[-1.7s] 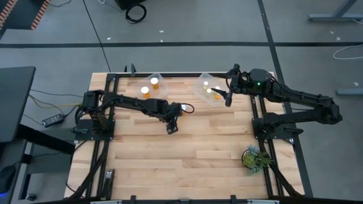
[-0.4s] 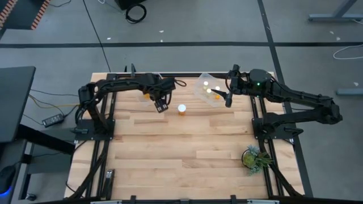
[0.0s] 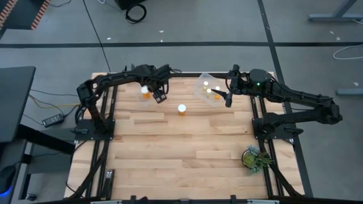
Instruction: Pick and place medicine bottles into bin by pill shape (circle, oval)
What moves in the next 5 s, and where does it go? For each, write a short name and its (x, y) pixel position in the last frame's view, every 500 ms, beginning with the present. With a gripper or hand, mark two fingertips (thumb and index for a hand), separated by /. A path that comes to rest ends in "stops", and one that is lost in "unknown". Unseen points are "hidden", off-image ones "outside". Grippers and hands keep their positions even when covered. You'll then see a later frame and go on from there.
robot's left gripper: (155, 89)/(159, 95) (155, 83)/(159, 89) (158, 84)/(163, 89) (159, 84)/(163, 90) (158, 86)/(163, 91) (158, 85)/(163, 92) (158, 80)/(163, 87) (172, 90)/(175, 98) (177, 97)/(181, 108) (184, 100)/(187, 111) (182, 103)/(184, 113)

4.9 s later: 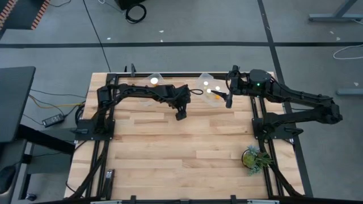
robot's left gripper: (182, 103)/(185, 113) (181, 105)/(183, 112) (177, 101)/(178, 108) (166, 95)/(168, 102) (155, 95)/(158, 101) (148, 89)/(153, 94) (148, 89)/(153, 94) (147, 88)/(152, 93) (148, 88)/(153, 92) (149, 90)/(154, 94) (145, 94)/(150, 98)

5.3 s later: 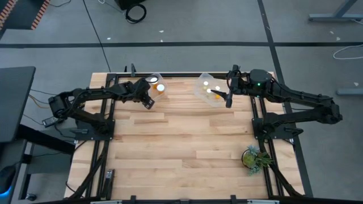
robot's left gripper: (144, 95)/(149, 99) (143, 94)/(150, 99) (145, 92)/(152, 98) (148, 89)/(155, 95) (149, 89)/(155, 95) (150, 93)/(155, 99) (152, 97)/(155, 103) (151, 96)/(153, 100) (156, 103)/(157, 106) (152, 104)/(152, 107) (144, 105)/(145, 109)

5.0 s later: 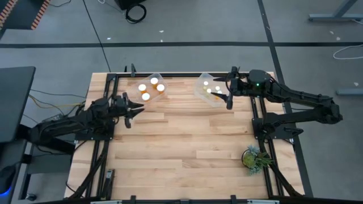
robot's right gripper: (211, 93)/(213, 80) (215, 99)/(215, 86) (221, 104)/(220, 92) (222, 114)/(219, 103) (221, 117)/(218, 107) (224, 120)/(221, 110) (228, 120)/(224, 110) stops

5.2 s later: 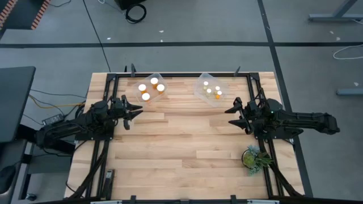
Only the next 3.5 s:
human hand: outside outside outside outside outside (0, 193)/(6, 186) (0, 183)/(5, 176) (0, 178)/(4, 170)

